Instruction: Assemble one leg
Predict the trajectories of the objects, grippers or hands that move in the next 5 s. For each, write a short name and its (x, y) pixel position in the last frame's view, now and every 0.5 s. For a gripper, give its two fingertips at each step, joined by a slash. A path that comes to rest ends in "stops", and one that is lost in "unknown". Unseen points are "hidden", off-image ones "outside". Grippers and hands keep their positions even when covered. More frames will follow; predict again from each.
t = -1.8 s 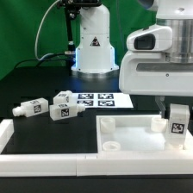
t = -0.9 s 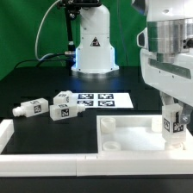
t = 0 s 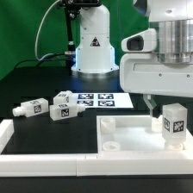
gripper: (160, 118)/outside (155, 122)/(191, 120) (166, 121)/(183, 122) (170, 119)/(183, 124) (173, 119)/(184, 125) (163, 119)/outside (156, 124)/outside (167, 123)/(184, 123) (166, 122)/(180, 125) (166, 120)/(175, 127) (159, 118)/(191, 126)

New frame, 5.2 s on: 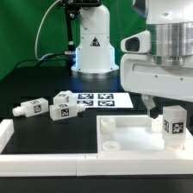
gripper: (157, 119)/(191, 126) (160, 121)/outside (170, 121)/(187, 122) (170, 120)/(180, 125) (169, 119)/(180, 126) (159, 118)/outside (158, 123)/outside (168, 122)/(185, 123) (169, 121)/(183, 125) (176, 120)/(183, 127) (161, 120)/outside

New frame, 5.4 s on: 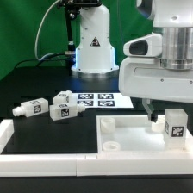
gripper: (158, 122)/outside (159, 125)/outside (169, 124)/(186, 127) (171, 122)/(181, 128) (173, 122)/(180, 128) (165, 120)/outside (159, 124)/outside (161, 127)/(186, 127) (166, 126)/(183, 128) (171, 123)/(179, 130) (175, 123)/(177, 130)

